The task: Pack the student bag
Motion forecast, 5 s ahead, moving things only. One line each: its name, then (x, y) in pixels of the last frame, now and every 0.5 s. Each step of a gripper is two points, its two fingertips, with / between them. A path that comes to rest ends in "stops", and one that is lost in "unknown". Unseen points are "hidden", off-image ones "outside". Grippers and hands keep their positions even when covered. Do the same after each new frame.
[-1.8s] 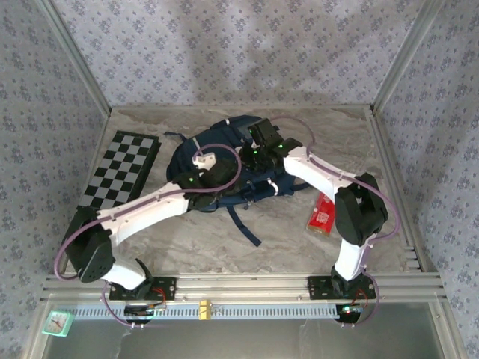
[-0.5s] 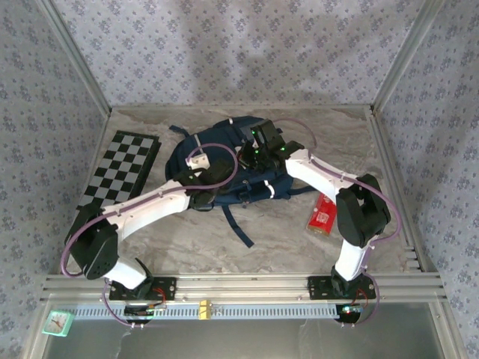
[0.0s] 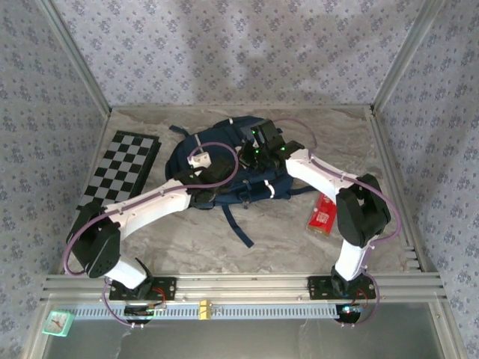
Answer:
navy blue backpack: (231, 162) (232, 160) (236, 160) (232, 162) (231, 162) (235, 163) (238, 166) (239, 166) (240, 165) (242, 163) (245, 161)
robot's left gripper: (206, 184)/(217, 180) (209, 177)/(209, 177) (212, 180)/(212, 180) (241, 189)/(241, 189) (242, 191)/(242, 191) (232, 190)/(232, 190) (227, 189)/(227, 189) (232, 190)/(232, 190) (239, 190)/(239, 190) (214, 184)/(214, 184) (219, 181)/(219, 181)
robot's right gripper: (239, 159)/(239, 159) (241, 157)/(241, 157) (247, 154)/(247, 155) (256, 142)/(265, 147) (245, 165)/(252, 170) (259, 166)/(259, 166) (265, 153)/(271, 158) (257, 173)/(266, 180) (271, 166)/(272, 167) (278, 158)/(279, 158) (280, 146)/(285, 150)

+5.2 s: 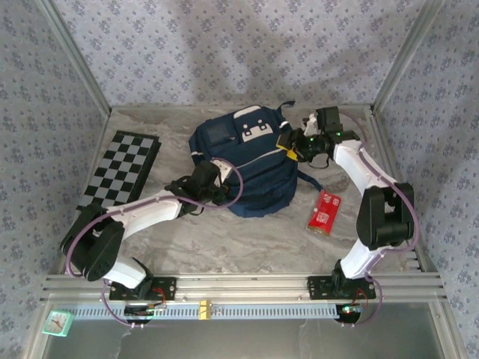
robot's left gripper: (225, 186)/(225, 186) (225, 184)/(226, 184) (214, 175)/(214, 175) (208, 178)/(221, 182) (264, 199)/(278, 203) (279, 206)/(294, 208) (277, 199)/(290, 201) (287, 202)/(297, 203) (288, 203)/(297, 204) (301, 202)/(305, 203) (305, 209)/(306, 209)
robot's right gripper: (277, 145)/(285, 152) (271, 157)/(272, 158) (270, 154)/(271, 155) (281, 157)/(294, 165) (324, 205)/(342, 220) (321, 219)/(335, 234) (313, 217)/(322, 227) (323, 218)/(333, 230) (313, 218)/(323, 227) (320, 218)/(330, 229) (319, 216)/(328, 228)

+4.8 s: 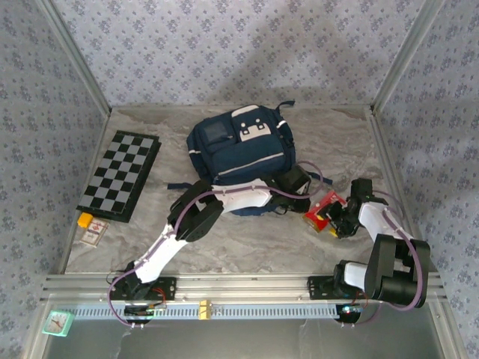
flat red packet: (325, 211) (324, 207) (322, 203) (325, 198) (326, 191) (316, 186) (307, 180) (299, 174) (287, 172) (277, 161) (266, 159)
robot's left gripper: (304, 208)/(306, 208) (305, 209)/(305, 209) (304, 208)/(305, 208) (304, 208)/(305, 208) (282, 189)/(292, 193) (236, 171)/(249, 181) (234, 169)/(244, 179) (231, 161)/(240, 169) (239, 157)/(239, 157) (254, 158)/(254, 158) (251, 156)/(251, 156)
robot's right gripper: (319, 217)/(329, 229) (315, 212)/(325, 224) (315, 204)/(321, 214) (320, 211)/(321, 211) (328, 197)/(328, 197) (306, 191)/(306, 192) (303, 190)/(303, 190) (301, 187)/(302, 187) (292, 186)/(292, 186) (280, 173)/(280, 173) (261, 164)/(266, 169)

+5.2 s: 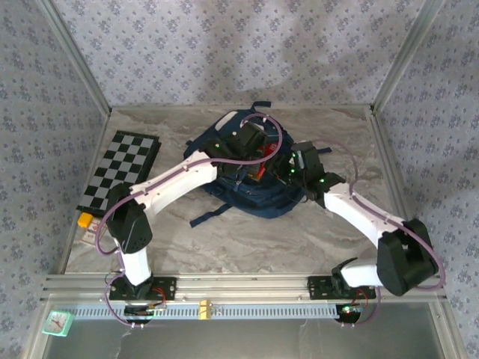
navy blue backpack: (248, 164) (248, 164) (248, 164) (248, 164) (248, 164) (251, 163) (259, 162) stops
robot's left gripper: (250, 156)/(251, 156) (252, 157)/(253, 158) (237, 169)/(251, 169) (220, 177)/(230, 169) (227, 178)/(233, 170) (239, 175)/(240, 174) (252, 174)/(252, 174) (252, 174)/(253, 174) (252, 173)/(252, 173) (251, 173)/(251, 172) (240, 170)/(240, 170)
robot's right gripper: (267, 164)/(275, 171) (276, 163)/(280, 166) (293, 174)/(301, 180) (268, 188)/(279, 194) (267, 187)/(278, 193) (273, 177)/(286, 183) (266, 197)/(281, 199) (260, 190)/(270, 192) (266, 191)/(271, 192) (266, 192)/(269, 192) (278, 194)/(279, 194)

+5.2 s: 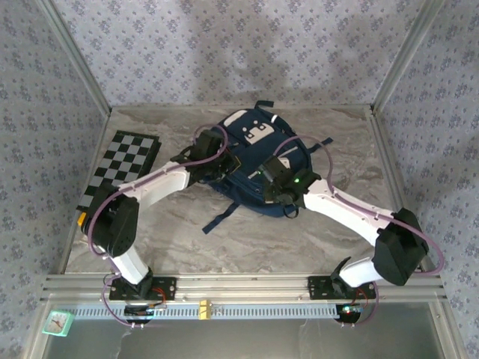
navy blue backpack: (255, 162) (254, 157) (252, 156) (252, 157) (249, 161) (243, 165) (239, 163) (240, 163) (242, 162) (240, 161) (237, 160)
robot's left gripper: (236, 164)/(237, 164) (217, 157)/(224, 150) (232, 183)/(239, 174) (237, 177)/(237, 176) (227, 176)/(228, 175) (201, 164)/(202, 164) (203, 175)/(212, 165) (226, 187)/(233, 175) (230, 178)/(230, 177) (224, 175)/(224, 175) (218, 175)/(219, 175)
robot's right gripper: (276, 191)/(276, 191) (250, 189)/(250, 189) (251, 192)/(251, 192) (252, 191)/(252, 191) (276, 186)/(276, 186) (256, 193)/(256, 193) (250, 193)/(250, 193) (251, 192)/(251, 192) (256, 190)/(257, 190) (269, 179)/(269, 179) (276, 169)/(276, 169)

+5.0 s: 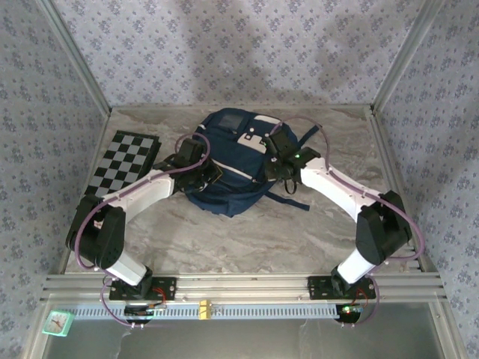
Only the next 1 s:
robot's left gripper: (218, 175)/(219, 175) (173, 170)/(194, 155) (122, 192)/(148, 184)
robot's right gripper: (276, 169)/(276, 169) (303, 164)/(330, 167) (333, 174)/(359, 181)

